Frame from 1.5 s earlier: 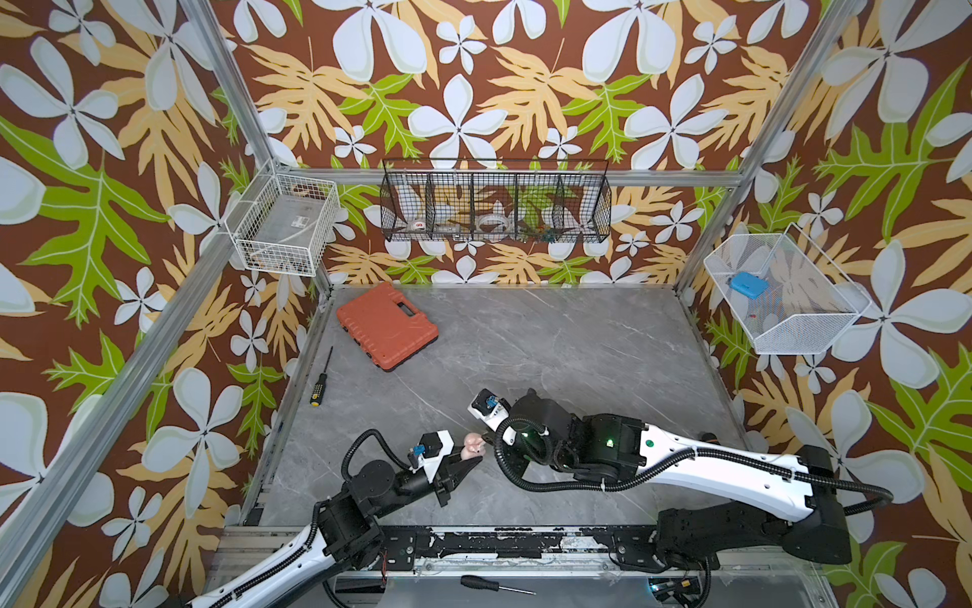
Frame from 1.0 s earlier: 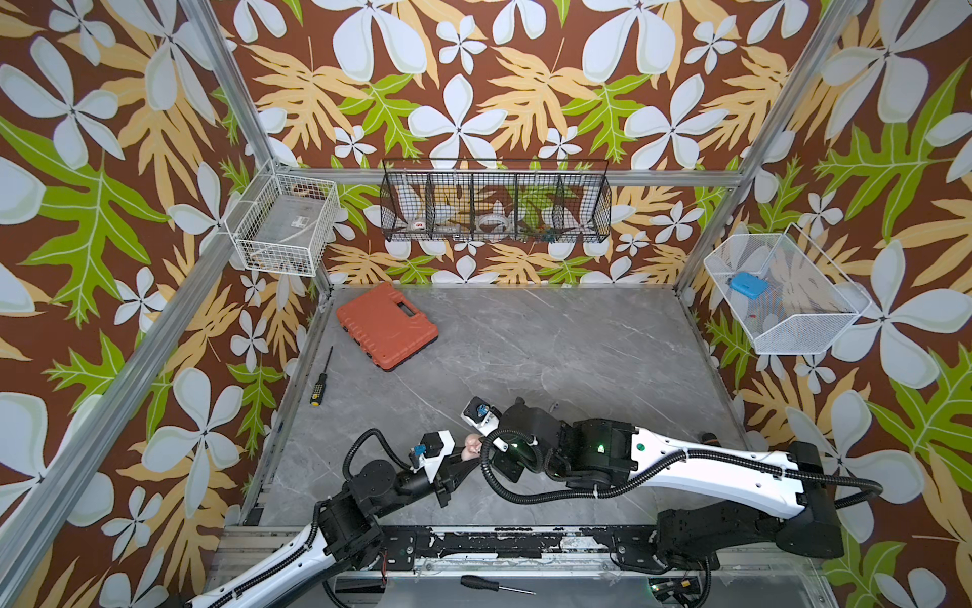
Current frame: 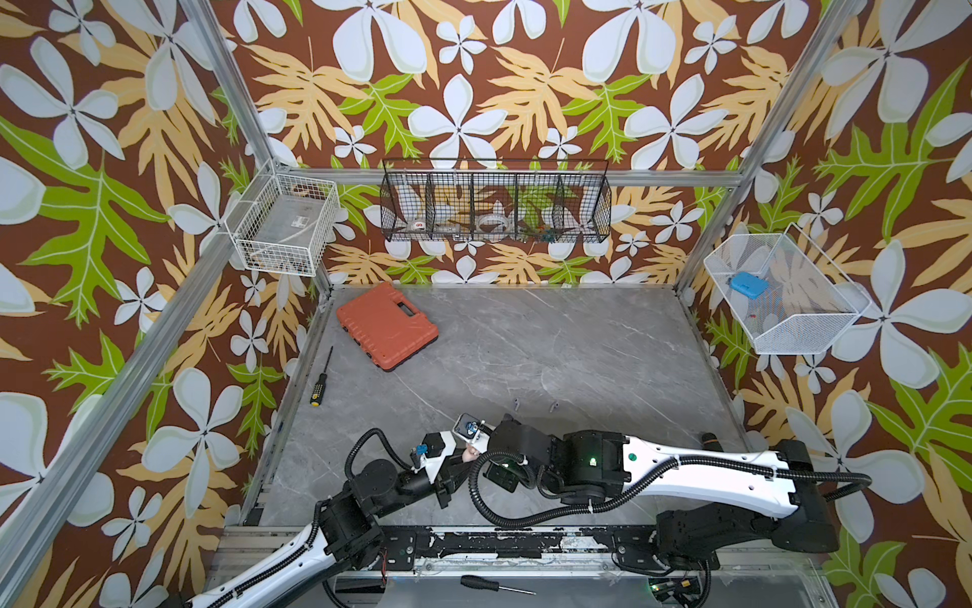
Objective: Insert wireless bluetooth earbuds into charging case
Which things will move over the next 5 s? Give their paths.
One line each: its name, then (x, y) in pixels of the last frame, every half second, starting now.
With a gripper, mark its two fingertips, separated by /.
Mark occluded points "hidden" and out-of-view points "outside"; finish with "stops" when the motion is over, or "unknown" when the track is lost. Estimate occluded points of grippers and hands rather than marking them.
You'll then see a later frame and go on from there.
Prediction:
robot's right gripper: (478, 447)/(481, 443) (479, 449)/(481, 445) (480, 450)/(482, 445) (481, 450)/(482, 445) (480, 450)/(482, 445) (478, 452)/(480, 447) (479, 455)/(481, 450) (475, 459)/(477, 455) (474, 459)/(478, 448) (477, 458)/(486, 436) (502, 440)/(521, 402)

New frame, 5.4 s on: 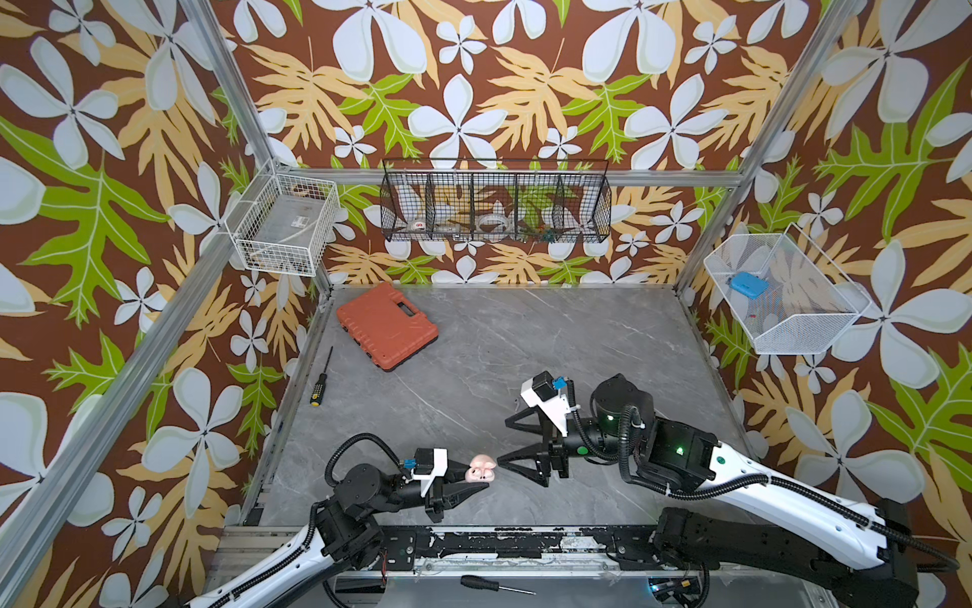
pink earbud charging case: (481, 468) (481, 469) (481, 469) (481, 470) (480, 471) (480, 455) (475, 413) (467, 413) hidden hidden hidden
robot's left gripper: (487, 471)/(488, 482) (487, 473)/(488, 484) (487, 473)/(489, 484) (488, 472)/(489, 483) (487, 470)/(489, 481) (486, 459)/(489, 469) (478, 409)/(484, 412) (466, 419)/(473, 419) (466, 428)/(474, 427) (471, 434)/(478, 433) (471, 438)/(478, 437)
robot's right gripper: (498, 461)/(506, 425) (493, 477)/(493, 446) (489, 481)/(489, 451) (488, 485)/(486, 456) (495, 496)/(490, 465) (517, 417)/(534, 389) (560, 373)/(589, 371) (564, 385)/(592, 386) (560, 388)/(587, 390) stops

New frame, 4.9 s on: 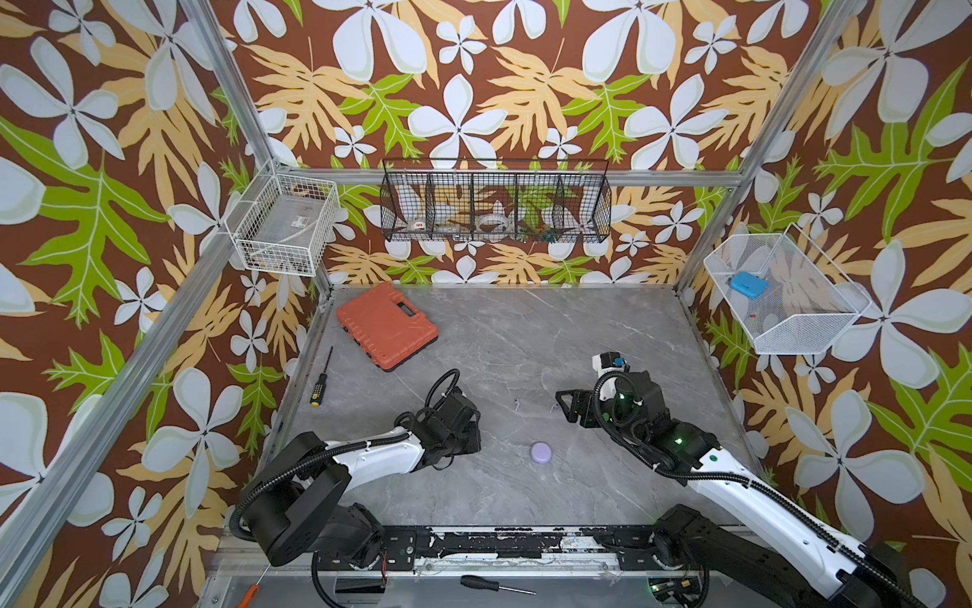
robot's left gripper: (471, 438)/(478, 437) (469, 439)/(480, 438) (463, 440)/(481, 437) (452, 431)/(478, 429) (450, 417)/(487, 413) (484, 437)/(523, 441) (503, 441)/(543, 452) (517, 449)/(554, 463) (525, 452)/(556, 466) stops
robot's right gripper: (557, 394)/(583, 395) (557, 394)/(583, 395) (558, 396)/(584, 397) (561, 404)/(588, 405) (568, 420)/(603, 422) (577, 421)/(614, 426) (583, 421)/(622, 430) (595, 414)/(637, 423) (604, 413)/(646, 421) stops

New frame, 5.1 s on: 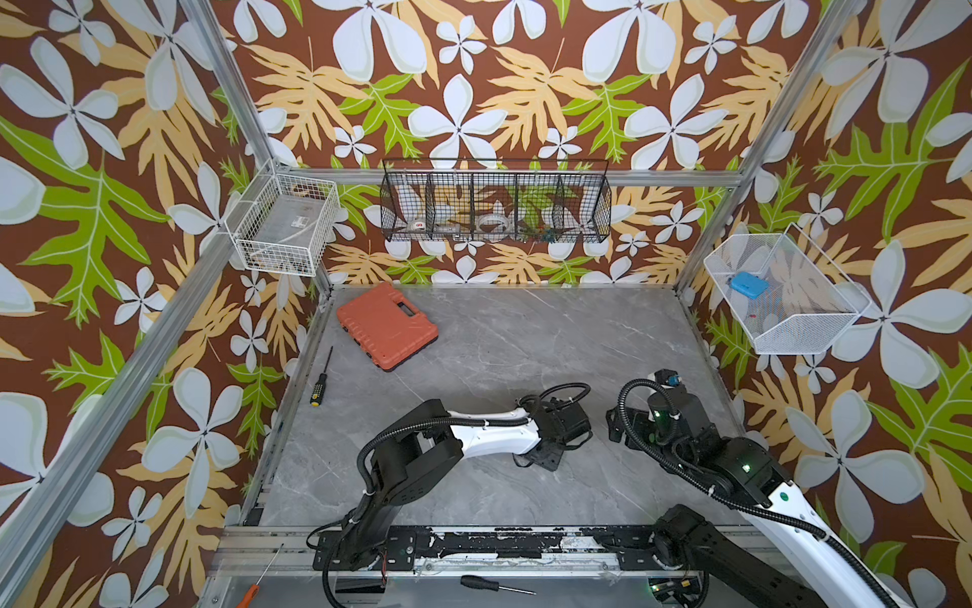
purple earbud charging case: hidden hidden hidden (512, 450) (516, 451) (518, 451) (519, 451) (519, 451) (521, 451) (524, 448) (530, 437)
robot's left gripper: (531, 451)/(550, 460) (526, 450)/(545, 459) (503, 434)/(520, 450) (502, 441)/(516, 460) (508, 445)/(521, 465) (511, 445)/(524, 466) (512, 446)/(525, 467) (511, 447)/(524, 468) (510, 443)/(527, 471) (511, 430)/(537, 474) (491, 423)/(516, 462)
robot's right gripper: (607, 414)/(649, 423) (603, 418)/(645, 426) (575, 419)/(610, 421) (540, 434)/(558, 431) (522, 448)/(533, 443) (517, 453)/(524, 450) (515, 459)/(520, 456) (514, 460)/(517, 458) (515, 461)/(517, 459) (519, 452)/(522, 450) (531, 439)/(533, 435)

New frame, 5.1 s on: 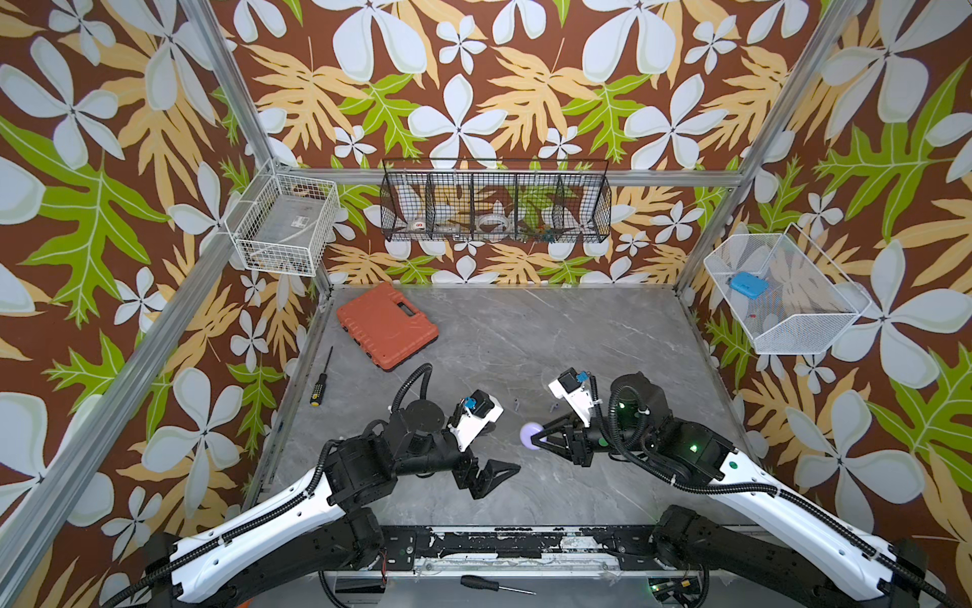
purple earbud charging case: (532, 435) (532, 438) (529, 444) (525, 450) (525, 453) (524, 456) (523, 455) (518, 454) (507, 459) stops
robot's left gripper: (496, 430)/(518, 470) (508, 449)/(522, 490) (516, 456)/(525, 492) (520, 454)/(526, 478) (524, 458)/(527, 474) (525, 466)/(526, 474) (527, 465)/(527, 472) (515, 460)/(516, 469) (508, 458)/(509, 468) (508, 464)/(509, 474) (508, 468)/(508, 478)
robot's right gripper: (532, 440)/(534, 436) (535, 445)/(536, 440) (531, 449)/(531, 444) (528, 455)/(528, 451) (527, 461)/(527, 455) (527, 465)/(527, 459) (529, 466)/(530, 446) (544, 465)/(548, 427) (524, 482)/(534, 435) (510, 469)/(528, 425) (512, 455)/(535, 413)

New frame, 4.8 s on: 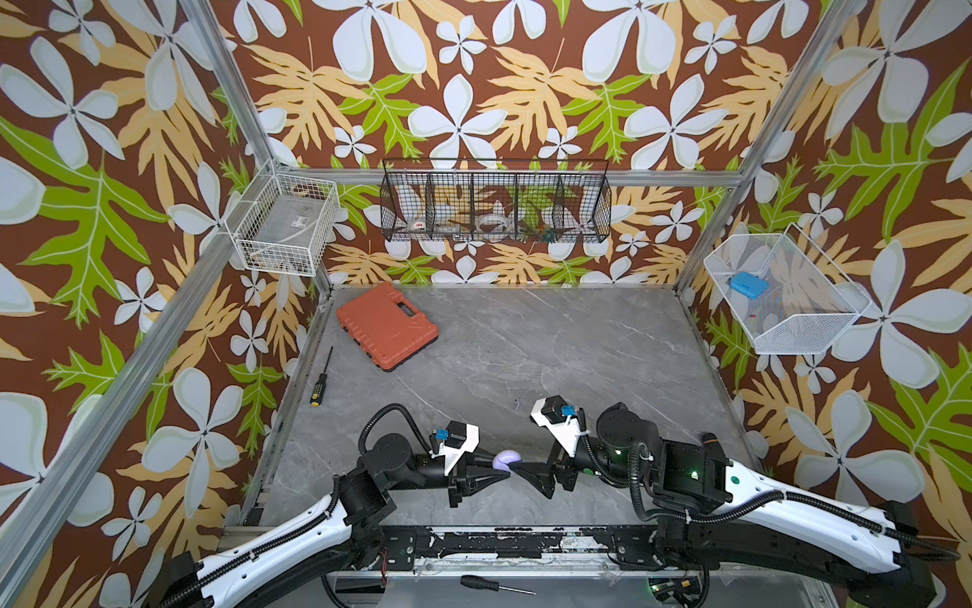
purple earbud charging case: (506, 461) (503, 462) (494, 442) (494, 445) stops
robot's left gripper: (508, 464)/(509, 474) (503, 465)/(504, 476) (493, 443)/(497, 453) stops
robot's right gripper: (510, 463)/(530, 420) (518, 448)/(541, 406) (524, 447)/(544, 413) (545, 397)/(574, 384) (560, 384)/(584, 386) (552, 392)/(571, 395) (548, 395)/(566, 397) (549, 400)/(566, 401) (551, 401)/(566, 402) stops

